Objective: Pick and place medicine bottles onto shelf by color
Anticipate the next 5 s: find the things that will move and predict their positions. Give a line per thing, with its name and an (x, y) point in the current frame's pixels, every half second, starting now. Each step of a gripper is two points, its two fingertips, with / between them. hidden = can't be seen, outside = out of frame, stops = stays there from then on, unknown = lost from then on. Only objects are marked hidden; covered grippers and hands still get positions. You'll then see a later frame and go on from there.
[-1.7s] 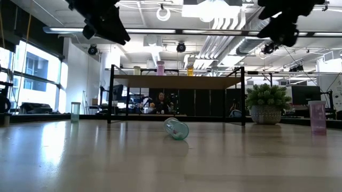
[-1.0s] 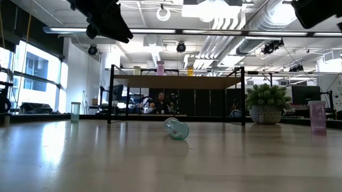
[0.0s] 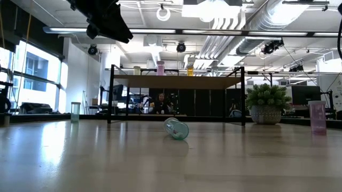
orange medicine bottle: hidden hidden hidden hidden hidden hidden (320, 82) (237, 25) (196, 20) (179, 12) (171, 9)
robot's left gripper: (129, 42)/(132, 38) (129, 42)/(132, 38) (129, 42)/(132, 38) (129, 42)/(132, 38) (129, 42)/(132, 38) (129, 42)/(133, 37) (129, 38)/(131, 30) (125, 33)/(127, 22) (133, 12)/outside (137, 6)/outside (156, 6)/outside
robot's right gripper: outside outside outside outside outside outside (328, 90)/(311, 92) (223, 23)/(215, 24) (191, 29)/(186, 23) (173, 18)/(169, 11) (169, 18)/(165, 11)

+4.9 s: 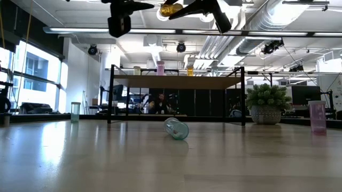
orange medicine bottle: (172, 10) (170, 6) (169, 4) (169, 5) (170, 5) (170, 5) (170, 6) (170, 15) (169, 24) (168, 28) (168, 28)
robot's left gripper: (154, 5)/outside (161, 15)/outside (167, 13)/outside (167, 15)/(168, 1) (168, 13)/(168, 4) (167, 14)/(168, 4) (168, 15)/(169, 5) (168, 22)/(170, 13) (167, 31)/(169, 25) (166, 36)/(168, 31) (165, 36)/(167, 33)
robot's right gripper: (169, 18)/(165, 11) (166, 13)/(163, 6) (166, 13)/(163, 6) (166, 13)/(162, 5) (166, 13)/(162, 5) (166, 14)/(161, 4) (169, 18)/(162, 3) (171, 18)/(164, 4) (173, 18)/(168, 4) (175, 13)/(175, 2) (178, 1)/outside

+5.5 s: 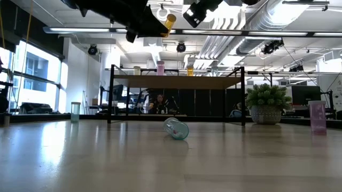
orange medicine bottle: (168, 26) (169, 25) (169, 24) (169, 23) (169, 23) (169, 23) (169, 22) (171, 16) (173, 10) (173, 8) (174, 6)
robot's left gripper: (165, 35)/(167, 32) (166, 34)/(168, 32) (166, 34)/(168, 31) (166, 32)/(168, 29) (166, 32)/(168, 30) (166, 32)/(168, 30) (167, 32)/(168, 29) (169, 25)/(171, 23) (170, 21)/(171, 18) (171, 19)/(172, 15) (172, 17)/(173, 14)
robot's right gripper: (193, 16)/(199, 10) (205, 17)/(211, 11) (200, 27)/(203, 19) (186, 29)/(189, 24) (178, 11)/(182, 13) outside/(185, 4) outside/(186, 5) outside outside/(170, 1) outside/(173, 6) outside/(171, 1)

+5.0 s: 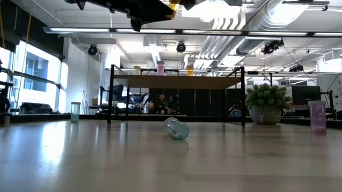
orange medicine bottle: (174, 6) (178, 7) (183, 7) (188, 7) (191, 24) (195, 40) (199, 57) (195, 59) (191, 62) (191, 68) (191, 68)
robot's left gripper: (172, 17)/(173, 14) (171, 19)/(172, 16) (169, 23)/(172, 17) (167, 25)/(172, 19) stops
robot's right gripper: outside/(171, 1) outside/(170, 4) (173, 9)/(171, 13) (188, 0)/(187, 3) (196, 11)/(196, 13) (189, 43)/(189, 45) (196, 52)/(196, 54) (189, 60)/(190, 61) (189, 56)/(190, 58) (188, 66)/(189, 68) (188, 68)/(189, 69)

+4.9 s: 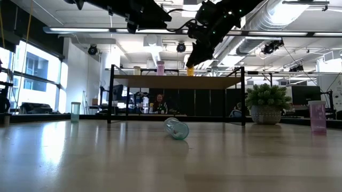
robot's left gripper: (167, 26)/(171, 20) (167, 26)/(171, 20) (167, 26)/(171, 20) (151, 33)/(155, 29) (128, 41)/(130, 36) (128, 39)/(129, 33) (128, 39)/(128, 31) (126, 40)/(126, 33) (124, 43)/(126, 38) (118, 51)/(121, 45) (91, 68)/(95, 65)
robot's right gripper: (187, 68)/(189, 69) (188, 69)/(190, 71) (185, 61)/(187, 63) (189, 48)/(189, 51) (201, 38)/(199, 43) (208, 29)/(208, 38) (222, 16)/(221, 27) (215, 22)/(215, 36) (196, 43)/(202, 57) (177, 81)/(189, 93) (173, 117)/(188, 125)

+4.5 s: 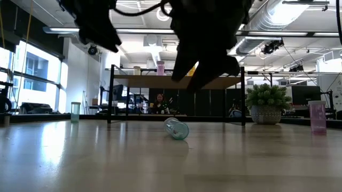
green medicine bottle: (176, 129) (177, 129) (178, 129) (176, 128) (167, 66) (166, 15) hidden hidden hidden hidden hidden
robot's left gripper: (118, 51)/(121, 45) (91, 68)/(95, 65) (86, 70)/(90, 68) (86, 70)/(89, 68) (88, 69)/(89, 67) (135, 32)/(133, 25) outside outside outside outside outside
robot's right gripper: (177, 81)/(189, 93) (173, 117)/(188, 125) (172, 133)/(187, 139) (180, 137)/(186, 139) (170, 76)/(174, 80) outside outside outside outside outside outside

